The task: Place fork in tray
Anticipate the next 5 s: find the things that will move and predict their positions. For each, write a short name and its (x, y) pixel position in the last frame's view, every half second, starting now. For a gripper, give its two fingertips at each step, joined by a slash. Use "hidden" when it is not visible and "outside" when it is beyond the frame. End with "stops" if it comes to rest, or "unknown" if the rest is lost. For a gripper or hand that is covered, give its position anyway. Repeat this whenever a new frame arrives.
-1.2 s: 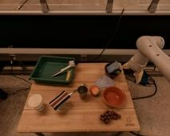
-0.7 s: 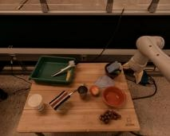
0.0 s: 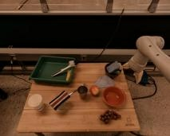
robot's right gripper: (135, 85)/(119, 73) (135, 85)/(119, 73) (135, 85)/(119, 73) (132, 84)/(116, 73) (118, 82)/(103, 72) (105, 80)/(90, 71) (92, 81)/(79, 73) (90, 84)/(77, 77) (90, 87)/(77, 79) (88, 88)/(76, 81) (86, 88)/(78, 84)

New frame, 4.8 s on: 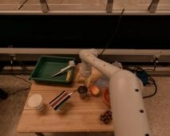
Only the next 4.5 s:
metal fork: (77, 90) (77, 89) (77, 86) (76, 83) (76, 80) (74, 76) (72, 72) (70, 69) (63, 70) (56, 71)
robot's right gripper: (87, 88)/(77, 83) (83, 87)/(81, 86) (83, 85)/(82, 84) (84, 81)/(84, 80) (85, 77)/(85, 77) (88, 70)/(87, 70) (88, 66)/(87, 66) (81, 65)/(80, 65) (73, 66)/(72, 66) (67, 69)/(64, 66)

